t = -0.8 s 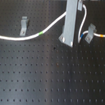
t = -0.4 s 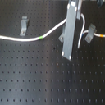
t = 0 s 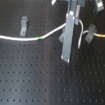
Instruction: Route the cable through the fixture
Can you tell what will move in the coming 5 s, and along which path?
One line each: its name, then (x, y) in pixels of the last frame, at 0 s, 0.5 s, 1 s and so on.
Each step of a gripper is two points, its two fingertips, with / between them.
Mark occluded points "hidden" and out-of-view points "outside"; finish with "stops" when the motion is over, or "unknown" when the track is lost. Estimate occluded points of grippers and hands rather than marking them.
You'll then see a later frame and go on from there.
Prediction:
white cable with colored bands: (56, 29) (56, 27) (53, 22) (51, 21) (50, 19) (48, 18) (50, 18) (51, 18) (50, 17) (49, 16) (50, 15)
robot gripper: (76, 25)/(77, 23) (73, 24)/(74, 22) (68, 20)/(69, 19) (64, 19)/(65, 17) (62, 18)/(63, 16) (60, 17)/(61, 15) (63, 17)/(63, 16) (64, 17)/(65, 15) (64, 15)/(65, 13) (62, 13)/(63, 12) (64, 13)/(64, 12)

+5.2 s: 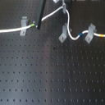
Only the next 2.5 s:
white cable with colored bands: (51, 15) (49, 14) (47, 13) (47, 13) stops
robot gripper: (64, 13)/(65, 12) (63, 12)/(63, 10) (57, 13)/(58, 11) (58, 13)/(59, 11) (58, 14)/(59, 12) (58, 14)/(59, 12)

